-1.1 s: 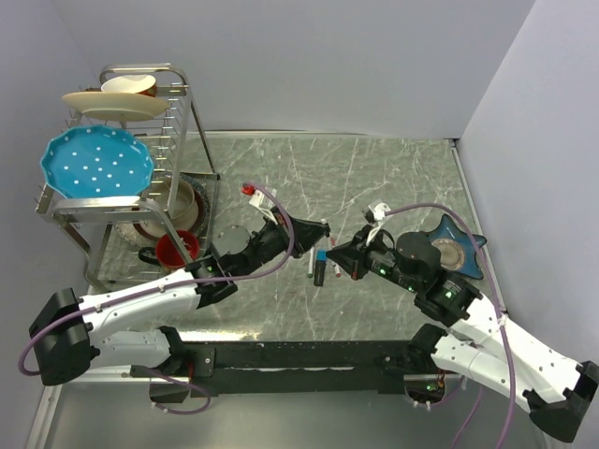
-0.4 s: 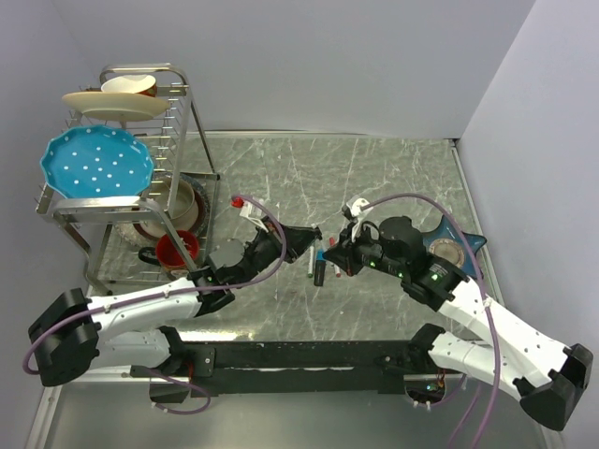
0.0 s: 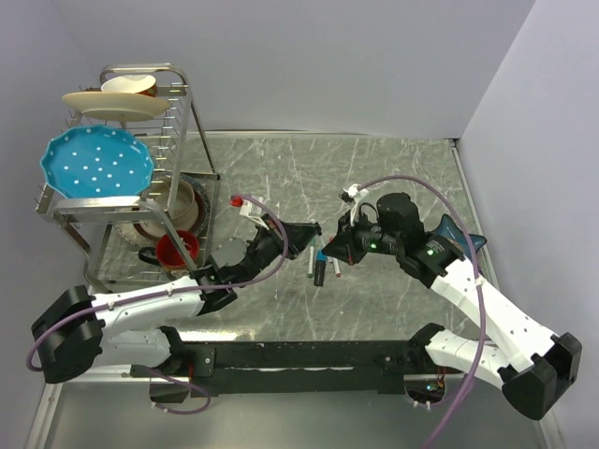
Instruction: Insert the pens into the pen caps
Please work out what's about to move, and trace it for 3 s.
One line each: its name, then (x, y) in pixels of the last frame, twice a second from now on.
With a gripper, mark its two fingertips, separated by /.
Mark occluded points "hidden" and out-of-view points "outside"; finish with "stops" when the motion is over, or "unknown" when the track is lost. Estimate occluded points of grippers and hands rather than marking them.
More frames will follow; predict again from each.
white pen with black tip: (315, 228) (314, 240) hidden hidden (298, 266) stops
robot's left gripper: (321, 231)/(321, 231) (318, 242)/(318, 242) (317, 232)/(318, 232) (310, 232)/(310, 232) (300, 249)/(301, 249) (283, 238)/(311, 239) (287, 211)/(308, 225)
robot's right gripper: (324, 247)/(324, 247) (321, 256)/(321, 256) (318, 250)/(318, 250) (329, 265)/(340, 244) (338, 263)/(356, 247) (345, 261)/(365, 247) (369, 238)/(393, 233)

